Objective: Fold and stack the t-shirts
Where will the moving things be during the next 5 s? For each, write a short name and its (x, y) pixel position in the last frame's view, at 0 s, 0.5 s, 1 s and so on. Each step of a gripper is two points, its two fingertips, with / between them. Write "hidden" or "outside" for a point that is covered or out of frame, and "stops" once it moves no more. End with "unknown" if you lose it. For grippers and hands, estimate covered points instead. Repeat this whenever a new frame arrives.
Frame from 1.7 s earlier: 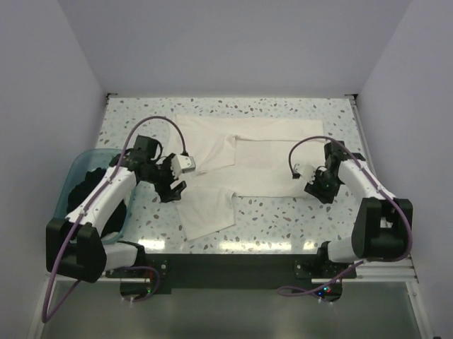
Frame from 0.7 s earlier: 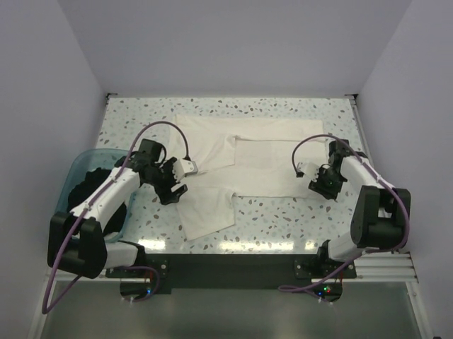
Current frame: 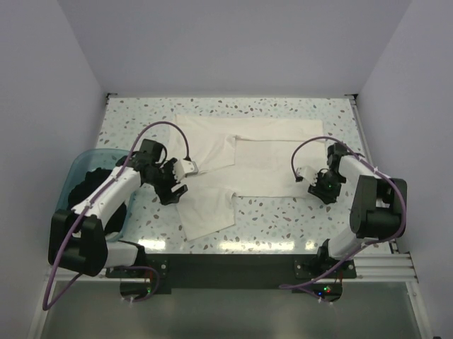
white t-shirt with red Coca-Cola print: (242, 165) (242, 165) (242, 165) (240, 170) (240, 171) (244, 162) (246, 158) stops
robot's left gripper: (173, 184)/(178, 201) (185, 207)/(186, 222) (192, 214)/(192, 222) (186, 220)/(186, 220) (183, 194)/(183, 194) (179, 161)/(179, 161) (186, 146)/(186, 146) (184, 140)/(184, 140) (183, 140)/(183, 140) (166, 134)/(174, 142) (170, 162)/(177, 167)
robot's right gripper: (325, 203)/(327, 197) (327, 198)/(327, 197) (327, 198)/(327, 197) (328, 198)/(329, 197) (330, 193)/(330, 192) (330, 172)/(330, 172) (328, 169)/(328, 168) (327, 160)/(327, 160) (324, 160)/(324, 159) (323, 160)/(327, 153) (313, 173)/(316, 170)

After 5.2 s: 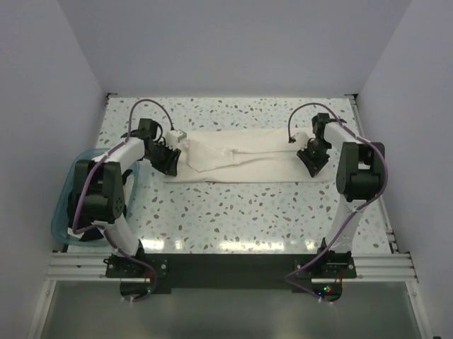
robot's left gripper: (171, 171)/(177, 174) (170, 187)/(174, 190) (168, 156)/(177, 159) (171, 182)/(179, 183) (170, 185)/(178, 186) (169, 186)/(177, 187) (170, 187)/(176, 187) (171, 166)/(177, 168) (187, 149)/(193, 149) (198, 157)/(205, 155) (202, 155)/(207, 154)
robot's right gripper: (312, 176)/(315, 174) (316, 182)/(319, 179) (240, 153)/(243, 146) (202, 180)/(204, 172) (199, 180)/(201, 172) (201, 177)/(201, 177) (214, 154)/(214, 153) (224, 135)/(224, 135) (230, 136)/(230, 136) stops

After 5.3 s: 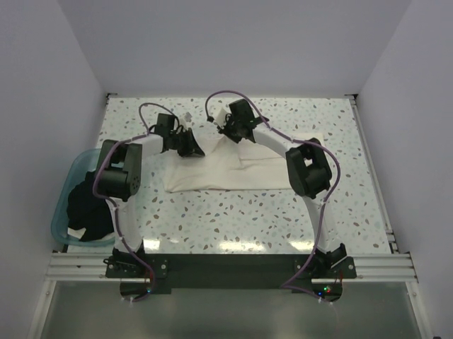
white t-shirt with red Coca-Cola print: (248, 162) (248, 162) (248, 162) (248, 162) (248, 163) (251, 164) (242, 168) (233, 175) (225, 188) stops
robot's left gripper: (204, 154)/(204, 154) (190, 157)/(190, 157) (186, 165)/(186, 165) (178, 157)/(184, 157) (193, 171)/(199, 173) (193, 137)/(197, 139) (181, 106)/(190, 110) (183, 127)/(193, 131) (193, 144)/(200, 148) (196, 135)/(205, 139) (198, 150)/(204, 152)
robot's right gripper: (229, 136)/(230, 135) (229, 140)/(229, 140) (229, 163)/(229, 163) (238, 159)/(240, 152) (287, 149)/(290, 146) (283, 176)/(284, 174) (263, 187)/(265, 184) (263, 203)/(263, 203) (238, 227)/(238, 224) (242, 153)/(243, 152) (243, 155)/(244, 155)

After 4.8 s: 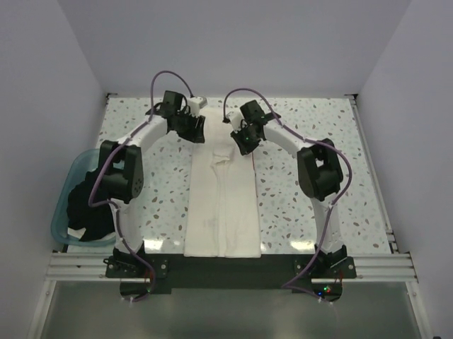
white t-shirt with red Coca-Cola print: (224, 184) (224, 182) (225, 176) (224, 174) (224, 173) (224, 171) (226, 164) stops
robot's left gripper: (197, 138)/(205, 141) (200, 150)/(205, 151) (204, 137)/(208, 138) (201, 134)/(208, 135) (200, 147)/(201, 148) (202, 168)/(202, 169) (203, 160)/(204, 161) (186, 121)/(202, 135) (196, 173)/(199, 197) (202, 220)/(198, 237) (205, 223)/(203, 229)
robot's right gripper: (242, 154)/(243, 153) (246, 153)/(247, 152) (246, 136)/(247, 135) (242, 136)/(246, 134) (241, 161)/(243, 160) (246, 169)/(247, 169) (245, 160)/(246, 160) (236, 143)/(248, 131) (253, 199)/(253, 175) (257, 230)/(253, 215) (253, 228)/(251, 219)

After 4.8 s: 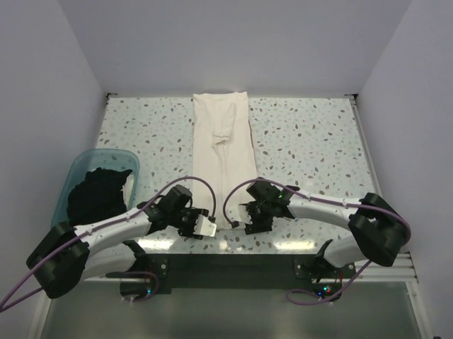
white t-shirt with red Coca-Cola print: (226, 162) (226, 162) (224, 167) (224, 156) (224, 147) (224, 143) stops
robot's left gripper: (204, 221)/(201, 233) (203, 225)/(203, 225) (200, 228)/(200, 228) (201, 195)/(201, 195) (203, 156)/(203, 156) (205, 143)/(205, 143) (204, 142)/(204, 143) (187, 120)/(192, 133) (197, 170)/(198, 183) (198, 175)/(197, 187) (199, 179)/(199, 180)
robot's right gripper: (256, 231)/(251, 218) (249, 222)/(248, 222) (248, 228)/(248, 227) (247, 195)/(247, 194) (244, 163)/(244, 162) (245, 148)/(245, 147) (244, 146)/(243, 145) (243, 140)/(244, 132) (244, 190)/(244, 183) (246, 188)/(245, 180) (247, 182)/(246, 181)

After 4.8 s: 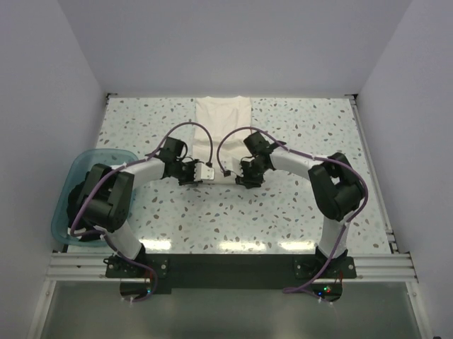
white t-shirt with red Coca-Cola print: (224, 142) (222, 140) (221, 138) (226, 175) (224, 183) (222, 176) (224, 174) (223, 189) (223, 199) stops
robot's left gripper: (200, 176)/(199, 182) (198, 174)/(198, 174) (194, 162)/(194, 162) (190, 199)/(190, 199) (195, 181)/(195, 181) (198, 153)/(198, 153) (203, 160)/(203, 160) (200, 179)/(199, 183) (221, 174)/(220, 183) (227, 177)/(225, 185) (227, 181)/(225, 186)
robot's right gripper: (247, 188)/(246, 180) (247, 177)/(247, 177) (246, 166)/(246, 165) (252, 205)/(252, 205) (255, 187)/(255, 187) (251, 161)/(251, 161) (253, 163)/(252, 163) (252, 188)/(251, 183) (240, 164)/(241, 163) (233, 169)/(234, 168) (232, 168)/(233, 168)

